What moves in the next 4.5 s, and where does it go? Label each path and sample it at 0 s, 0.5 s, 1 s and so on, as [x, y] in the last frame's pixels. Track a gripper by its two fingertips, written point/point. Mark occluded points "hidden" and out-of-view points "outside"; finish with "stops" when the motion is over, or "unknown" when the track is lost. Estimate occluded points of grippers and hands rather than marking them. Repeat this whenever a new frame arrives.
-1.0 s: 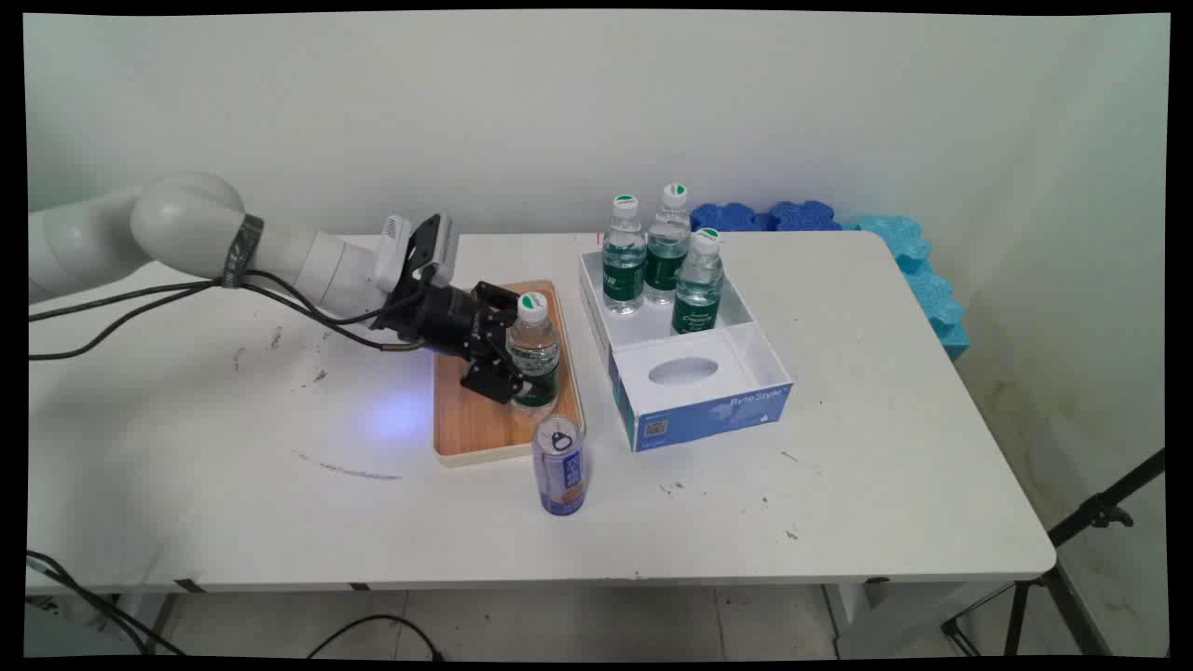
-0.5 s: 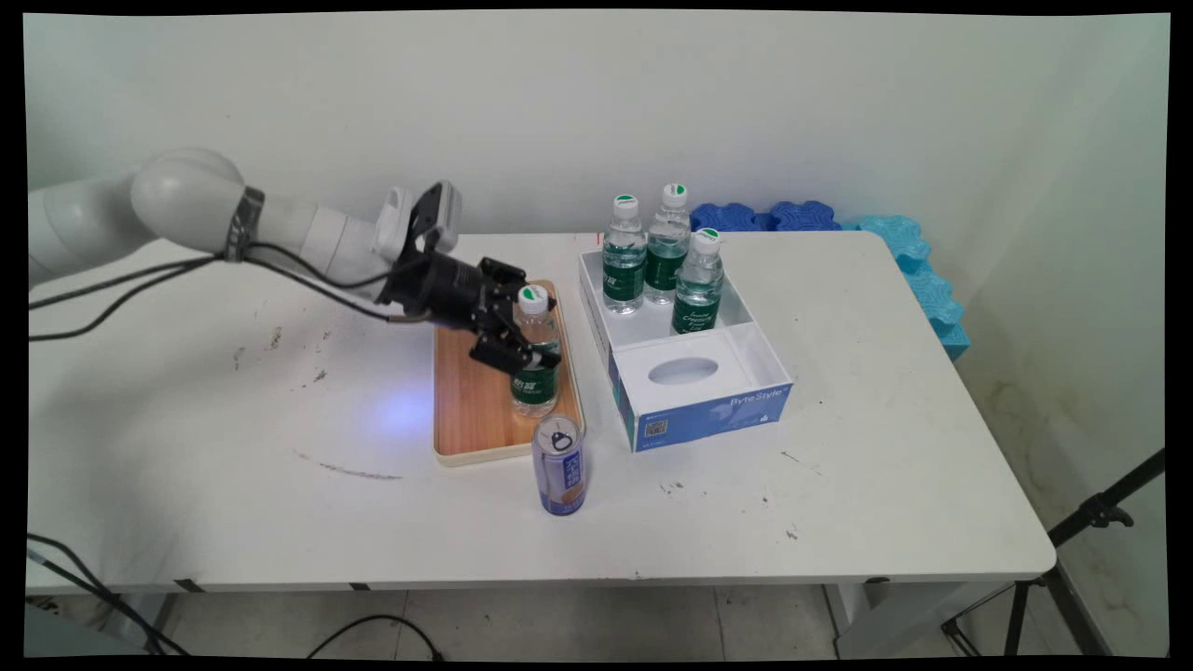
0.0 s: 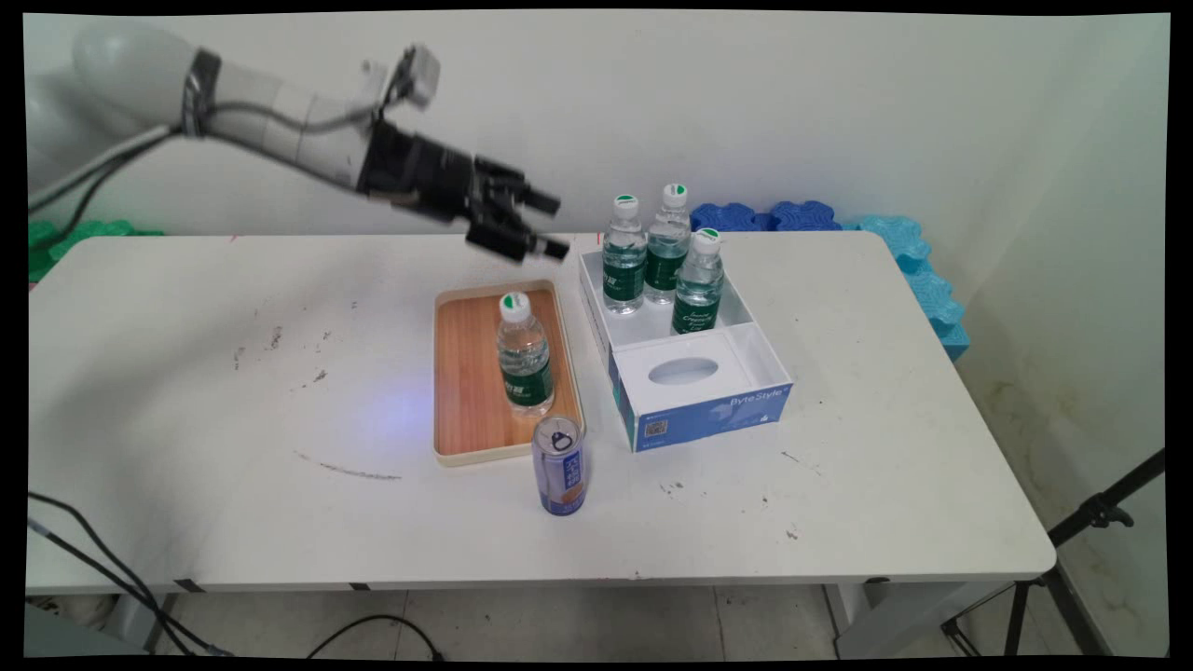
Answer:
water bottle with green label: [624, 257] [624, 257] [625, 257] [626, 256] [627, 256] [625, 249] [610, 233] [570, 244] [530, 255] [498, 265]
black two-finger gripper: [565, 252]/[557, 205] [573, 243]/[565, 198] [583, 236]/[575, 194] [604, 248]/[596, 209] [625, 259]/[618, 223] [634, 258]/[627, 225] [616, 237]/[610, 205] [577, 254]/[573, 219] [538, 270]/[535, 233] [507, 283]/[505, 244]

